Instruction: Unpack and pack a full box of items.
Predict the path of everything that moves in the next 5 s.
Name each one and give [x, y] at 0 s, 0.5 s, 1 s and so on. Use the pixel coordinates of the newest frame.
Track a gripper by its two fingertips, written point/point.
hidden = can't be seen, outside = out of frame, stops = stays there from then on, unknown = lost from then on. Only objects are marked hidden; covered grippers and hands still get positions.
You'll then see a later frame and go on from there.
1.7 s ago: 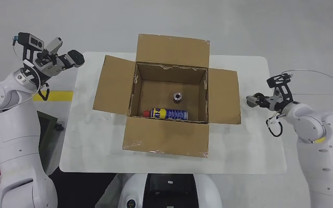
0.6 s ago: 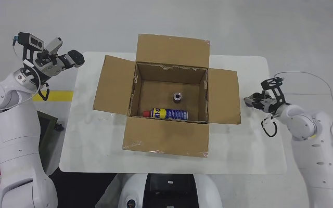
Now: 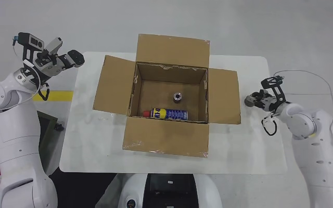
black metal cylinder: [250, 101] [255, 97] [257, 89] [242, 79] [215, 77] [196, 82] [182, 87] [173, 93] [164, 94] [160, 92] [160, 92]
robot's right gripper: [247, 97]/[258, 94] [251, 94]/[262, 90] [254, 86]/[267, 81] [238, 77]/[252, 68] [208, 79]/[220, 67] [185, 86]/[194, 73] [175, 92]/[183, 79] [167, 101]/[175, 89] [155, 97]/[163, 85] [151, 93]/[158, 82] [151, 93]/[158, 83]

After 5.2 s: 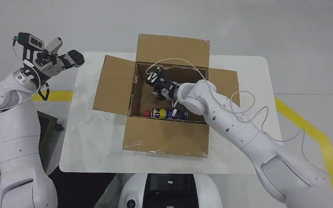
robot's right gripper: [152, 93]/[159, 83] [151, 97]/[160, 85] [145, 102]/[162, 76] [148, 107]/[167, 78] [159, 109]/[177, 84] [193, 98]/[209, 81] [232, 91]/[244, 85] [230, 96]/[239, 94] [226, 101]/[230, 96] [228, 100]/[231, 88] [200, 104]/[207, 84]

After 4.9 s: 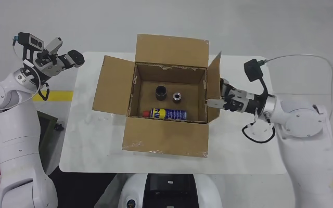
robot's left gripper: [82, 56]/[59, 39] [82, 56]/[59, 39] [82, 56]/[59, 39] [82, 56]/[59, 39] [82, 56]/[59, 39] [82, 56]/[59, 39] [82, 56]/[59, 39] [82, 56]/[59, 39] [89, 70]/[80, 55] [109, 73]/[103, 59] [127, 66]/[117, 50]
robot's right gripper: [206, 103]/[212, 84] [179, 109]/[189, 88] [169, 115]/[182, 95] [169, 115]/[182, 96] [185, 104]/[197, 85] [227, 93]/[236, 82] [249, 91]/[251, 82] stops

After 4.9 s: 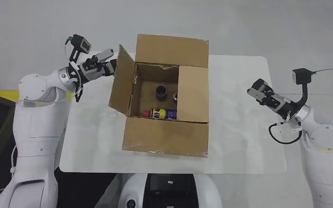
brown cardboard box: [164, 95] [167, 96] [168, 96] [168, 96] [168, 96] [168, 96] [168, 96] [169, 96] [168, 105] [168, 109] [168, 109]
robot's left gripper: [122, 67]/[112, 51] [144, 68]/[139, 53] [153, 77]/[158, 69] [151, 80]/[160, 72] [136, 59]/[137, 46] [126, 52]/[132, 41] [135, 48]/[142, 35] [140, 44]/[135, 23] [140, 46]/[123, 23] [139, 63]/[123, 42] [139, 73]/[130, 55]

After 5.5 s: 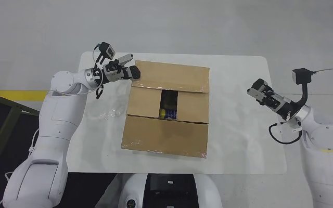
brown cardboard box: [168, 109] [168, 109] [168, 109] [168, 109] [168, 109] [167, 108] [166, 102] [167, 97] stops
robot's right gripper: [249, 91]/[251, 82] [249, 91]/[251, 82] [235, 122]/[235, 113] [215, 142]/[216, 138] [205, 148]/[203, 145] [208, 151]/[197, 148] [217, 143]/[196, 144] [215, 131]/[192, 128] [202, 117]/[187, 115] [199, 100]/[189, 102] [209, 78]/[199, 89]

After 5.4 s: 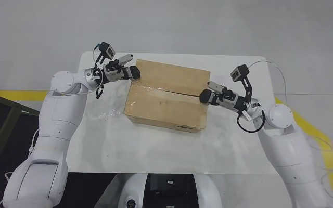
robot's left gripper: [139, 73]/[131, 56] [139, 73]/[131, 56] [139, 73]/[131, 56] [133, 65]/[120, 49] [109, 76]/[92, 63] [83, 90]/[71, 76] [84, 101]/[79, 85] [92, 106]/[94, 92] [81, 108]/[99, 100] [79, 111]/[105, 105] [79, 111]/[105, 105]

